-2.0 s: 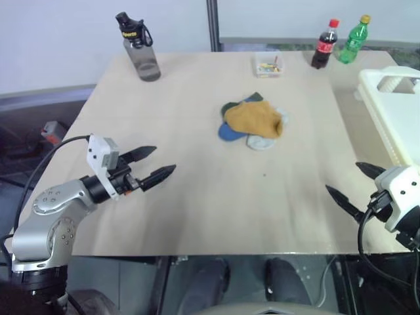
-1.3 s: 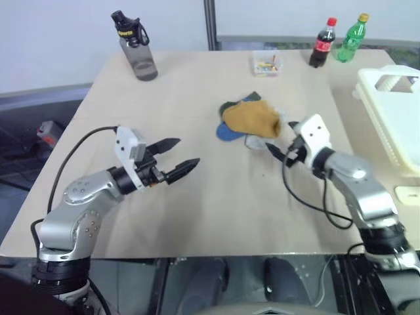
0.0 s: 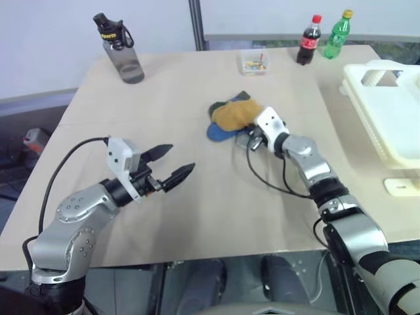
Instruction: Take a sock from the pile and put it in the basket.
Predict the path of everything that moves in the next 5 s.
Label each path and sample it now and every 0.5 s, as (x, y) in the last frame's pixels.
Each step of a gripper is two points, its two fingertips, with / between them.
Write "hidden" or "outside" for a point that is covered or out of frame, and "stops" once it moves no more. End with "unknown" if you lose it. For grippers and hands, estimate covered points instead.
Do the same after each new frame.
mustard yellow sock: (242, 115) (244, 167) (249, 174) (255, 180) (201, 168) (241, 183) (250, 183) (261, 181) (265, 187) (267, 190) (264, 191)
mustard yellow sock: (240, 112) (241, 112) (245, 113) (249, 113) (250, 113) (249, 112) (245, 113) (247, 113) (247, 113) (245, 113) (241, 113)
left gripper: (173, 144)/(196, 163) (171, 155)/(192, 171) (199, 163)/(213, 175) (228, 172)/(233, 178) (195, 156)/(197, 159) (255, 179)/(257, 182) (241, 156)/(247, 163) (235, 179)/(237, 182) (224, 170)/(234, 179) (210, 152)/(225, 165) (200, 149)/(217, 160)
right gripper: (246, 127)/(251, 123) (251, 171)/(255, 168) (263, 184)/(275, 169) (274, 198)/(295, 170) (281, 196)/(303, 169) (295, 197)/(320, 172) (273, 190)/(297, 169) (280, 186)/(288, 179) (285, 182)/(296, 170) (280, 150)/(293, 135) (267, 140)/(278, 128)

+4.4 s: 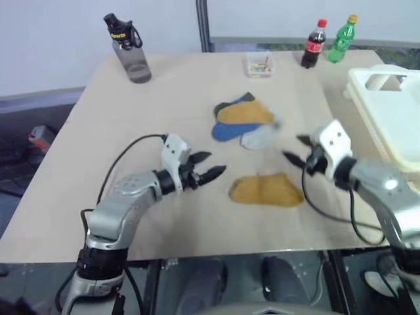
mustard yellow sock: (245, 113) (242, 113) (238, 112) (236, 112) (242, 123) (262, 148) (281, 158) (284, 159) (283, 156) (271, 168) (266, 183)
left gripper: (212, 153)/(226, 166) (202, 149)/(219, 161) (193, 146)/(211, 157) (188, 145)/(207, 156) (191, 147)/(210, 158) (201, 152)/(217, 164) (225, 151)/(240, 161) (245, 151)/(258, 159) (251, 153)/(255, 156) (233, 167)/(235, 169) (230, 180)/(237, 187)
right gripper: (282, 152)/(296, 136) (270, 142)/(281, 129) (257, 133)/(266, 122) (253, 125)/(258, 120) (259, 137)/(262, 134) (284, 163)/(286, 160) (304, 172)/(309, 162) (304, 164)/(311, 156) (304, 157)/(307, 154) (299, 168)/(301, 166) (292, 183)/(298, 178)

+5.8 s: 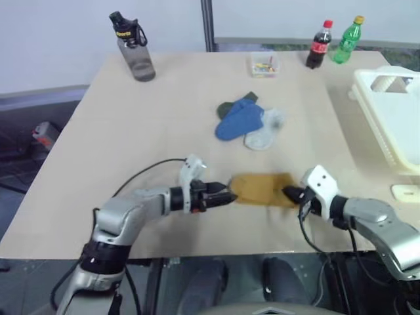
mustard yellow sock: (269, 192) (273, 195) (275, 197) (275, 197) (275, 198) (274, 199) (273, 200) (271, 200) (259, 194) stops
mustard yellow sock: (266, 190) (275, 191) (278, 193) (271, 193) (273, 194) (276, 195) (280, 195) (279, 194) (265, 191) (258, 190) (261, 191)
left gripper: (228, 186)/(238, 197) (264, 186)/(270, 191) (268, 184)/(270, 186) (243, 189)/(245, 192) (252, 200)/(259, 204) (247, 197)/(256, 203) (242, 195)/(253, 203) (246, 194)/(257, 201) (240, 187)/(245, 191) (247, 183)/(249, 185) (256, 182)/(258, 184)
right gripper: (282, 190)/(284, 188) (291, 194)/(293, 191) (295, 195)/(297, 193) (287, 193)/(289, 191) (284, 193)/(286, 191) (285, 195)/(287, 193) (285, 198)/(288, 194) (282, 199)/(285, 195) (267, 198)/(270, 194) (258, 198)/(261, 194) (259, 199)/(262, 196)

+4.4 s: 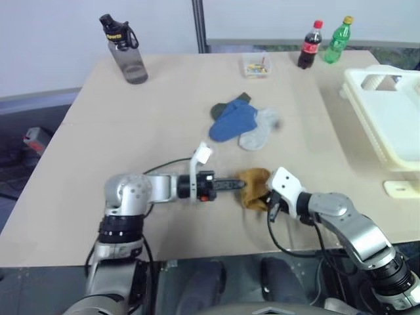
mustard yellow sock: (255, 191) (258, 192) (261, 192) (264, 195) (268, 198) (274, 199) (271, 201) (266, 203) (262, 203) (260, 198) (288, 162)
mustard yellow sock: (258, 190) (260, 190) (262, 191) (266, 194) (270, 197) (275, 198) (274, 200) (269, 201) (264, 202) (262, 197) (291, 161)
left gripper: (245, 183)/(247, 185) (255, 182)/(256, 184) (261, 180)/(262, 182) (274, 180)/(275, 182) (287, 180)/(288, 183) (304, 189)/(306, 192) (246, 180)/(249, 186) (234, 184)/(239, 196) (230, 185)/(235, 200) (228, 182)/(234, 198) (237, 165)/(244, 181)
right gripper: (258, 198)/(261, 194) (259, 199)/(262, 195) (259, 199)/(262, 196) (263, 201)/(267, 197) (266, 203)/(271, 198) (274, 220)/(289, 196) (274, 190)/(296, 173) (268, 200)/(289, 182) (261, 205)/(282, 186) (259, 201)/(276, 190) (289, 166)/(297, 164)

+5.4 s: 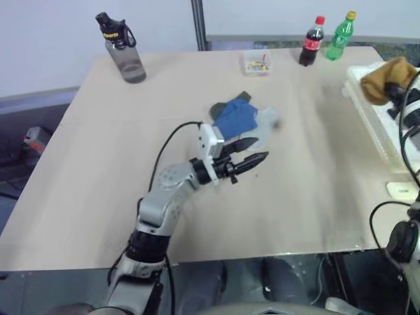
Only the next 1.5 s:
mustard yellow sock: (387, 81) (394, 92) (395, 105) (396, 115)
mustard yellow sock: (390, 80) (397, 91) (397, 103) (398, 114)
left gripper: (259, 138)/(269, 152) (246, 142)/(258, 158) (226, 149)/(240, 168) (211, 154)/(225, 176)
right gripper: (385, 87)/(392, 83) (373, 117)/(386, 109) (349, 153)/(370, 141) (329, 182)/(358, 167)

